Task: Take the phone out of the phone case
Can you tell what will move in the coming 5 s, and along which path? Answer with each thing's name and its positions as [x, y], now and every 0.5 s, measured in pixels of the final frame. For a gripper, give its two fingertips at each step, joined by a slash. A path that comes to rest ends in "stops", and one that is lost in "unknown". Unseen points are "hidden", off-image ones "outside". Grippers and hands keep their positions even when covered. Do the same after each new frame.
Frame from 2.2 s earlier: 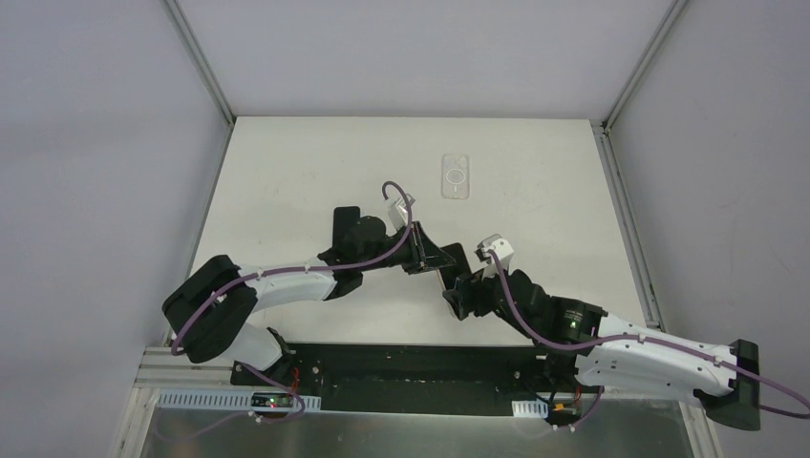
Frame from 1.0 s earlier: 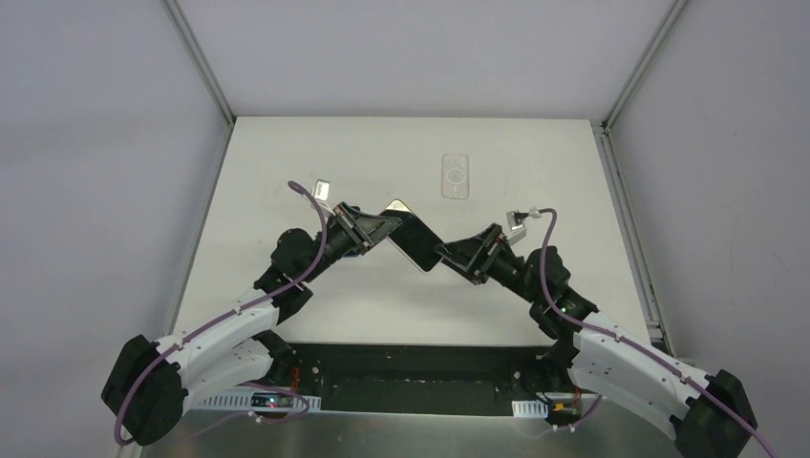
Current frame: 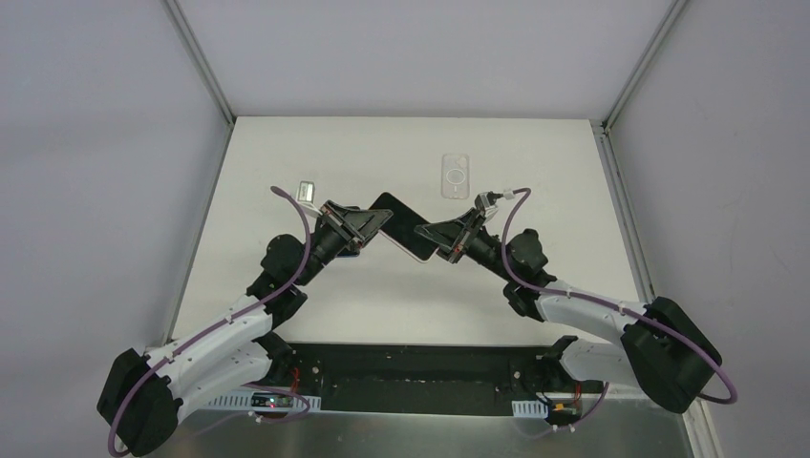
black smartphone: [405, 226] [411, 243] [418, 252] [420, 244] [423, 236] [422, 235] [421, 233] [419, 224] [416, 212] stops
pale pink phone case: [405, 226] [411, 243] [418, 252] [420, 244] [423, 236] [422, 235] [421, 233] [419, 224] [416, 212] stops
robot's left gripper: [391, 212]/[391, 211] [395, 216]/[396, 212] [403, 219]/[403, 214] [404, 220]/[404, 216] [408, 223]/[408, 222] [410, 225]/[410, 224] [409, 223]/[409, 223] [401, 212]/[401, 211] [399, 202]/[399, 202] stops
robot's right gripper: [414, 228]/[414, 229] [423, 241]/[422, 242] [431, 250]/[432, 250] [435, 242]/[435, 242] [433, 236]/[433, 237] [433, 235]/[432, 236] [433, 235]/[432, 237] [443, 249]/[442, 250] [432, 248]/[432, 250] [431, 244]/[429, 245] [429, 242]/[429, 242]

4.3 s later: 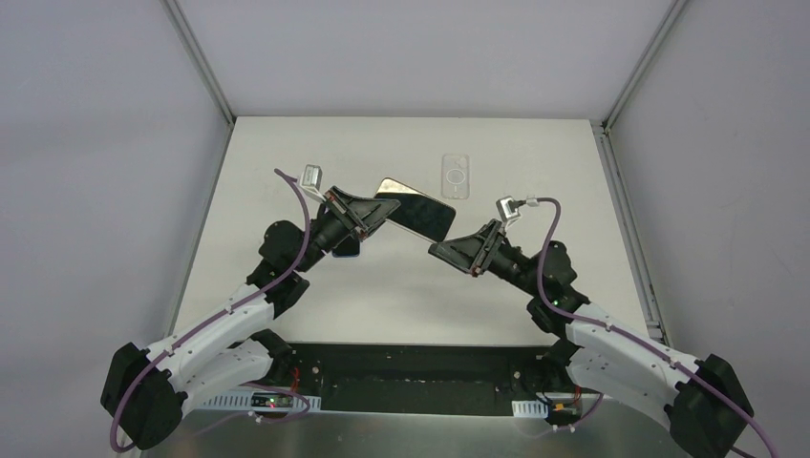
black smartphone: [415, 210] [418, 211] [420, 213] [423, 214] [425, 215] [427, 217] [431, 223] [432, 231] [423, 229] [412, 229] [411, 230]
pale pink phone case: [415, 210] [418, 211] [420, 213] [423, 214] [425, 215] [427, 217] [431, 223] [432, 231] [423, 229] [412, 229] [411, 230]
robot's left gripper: [398, 201]/[398, 200] [399, 202]/[399, 201] [398, 202]/[398, 201] [408, 205]/[408, 204] [411, 209]/[411, 208] [414, 207]/[413, 206] [417, 212]/[417, 211] [417, 218]/[417, 217] [408, 216]/[408, 216] [395, 218]/[395, 218] [393, 218]/[393, 218]
robot's right gripper: [431, 245]/[430, 247] [430, 242]/[429, 242] [428, 242]/[428, 242] [432, 250]/[433, 248] [433, 256]/[434, 253] [434, 255]/[435, 251] [439, 263]/[440, 258] [451, 286]/[457, 263] [473, 256]/[483, 246] [456, 237]/[463, 241] [446, 228]/[448, 234]

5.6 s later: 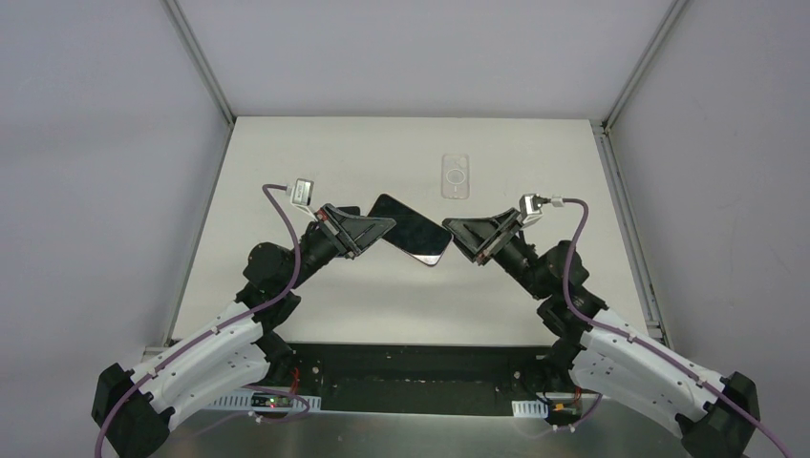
black smartphone: [410, 230] [410, 230] [409, 229] [409, 227] [409, 223] [409, 223] [411, 225] [410, 224] [410, 218] [416, 205] [419, 204]
pale pink phone case: [410, 230] [410, 230] [409, 229] [409, 227] [409, 223] [409, 223] [411, 225] [410, 224] [410, 218] [416, 205] [419, 204]
robot's left gripper: [393, 218]/[393, 218] [393, 218]/[393, 218] [392, 218]/[392, 218] [393, 215]/[393, 215] [393, 211]/[393, 211] [393, 209]/[393, 209] [394, 211]/[394, 211] [392, 211]/[391, 211] [393, 206]/[392, 206] [398, 191]/[398, 191] [402, 187]/[401, 186]
robot's right gripper: [444, 220]/[443, 224] [440, 218]/[438, 223] [436, 221]/[435, 223] [438, 218]/[436, 220] [439, 214]/[436, 215] [440, 213]/[437, 214] [449, 216]/[444, 218] [451, 215]/[449, 217] [451, 209]/[448, 210] [459, 196]/[455, 197] [463, 195]/[459, 195]

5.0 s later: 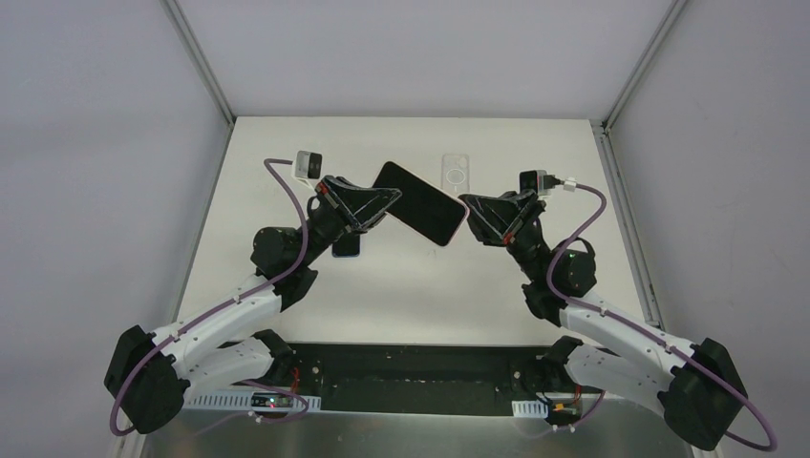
black smartphone: [419, 204] [420, 207] [423, 210] [424, 219] [421, 227] [418, 228] [415, 224] [412, 221] stops
pale pink phone case: [419, 204] [420, 207] [423, 210] [424, 219] [421, 228] [418, 229] [415, 225] [412, 222] stops
robot's left gripper: [402, 187]/[401, 187] [404, 196]/[403, 196] [406, 196]/[406, 195] [409, 205]/[410, 205] [408, 215]/[409, 214] [402, 213]/[403, 212] [399, 209]/[399, 208] stops
robot's right gripper: [464, 196]/[459, 196] [477, 240]/[462, 236] [467, 251]/[472, 254] [466, 251]/[480, 258] [456, 251]/[469, 259] [448, 256]/[455, 261] [437, 253]/[440, 258] stops

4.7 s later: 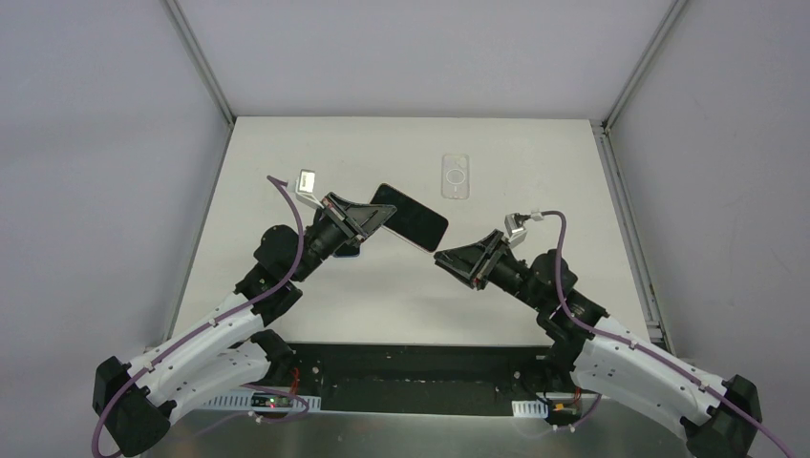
robot's right gripper: [435, 253]/[437, 258] [437, 250]/[439, 258] [437, 251]/[438, 257] [437, 250]/[438, 257] [440, 249]/[441, 256] [438, 250]/[439, 256] [436, 251]/[438, 257] [434, 249]/[436, 256] [432, 243]/[435, 250] [430, 241]/[433, 248] [436, 231]/[437, 238]

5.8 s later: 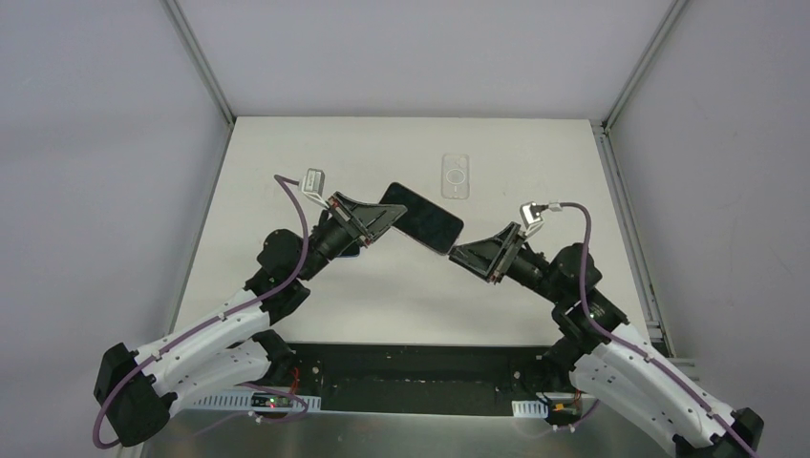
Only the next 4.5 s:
black smartphone: [421, 219] [423, 220] [425, 223] [423, 217] [422, 213] [426, 213] [434, 209] [434, 216] [432, 226] [437, 232]
pale pink phone case: [421, 219] [423, 220] [425, 223] [423, 218] [422, 214] [426, 214] [434, 210] [434, 217] [432, 227] [437, 233]
robot's left gripper: [405, 207]/[405, 206] [406, 207]/[406, 207] [409, 210]/[409, 209] [409, 209]/[409, 208] [407, 202]/[407, 202] [412, 203]/[412, 203] [420, 199]/[420, 198] [419, 207]/[420, 206] [412, 221]/[416, 217] [371, 218]/[387, 214]
robot's right gripper: [449, 248]/[451, 253] [465, 257]/[469, 260] [468, 240]/[471, 245] [464, 235]/[467, 242] [458, 226]/[461, 234] [449, 225]/[450, 233] [440, 225]/[440, 227] [442, 232]/[442, 233] [441, 240]/[441, 240] [450, 244]/[450, 244]

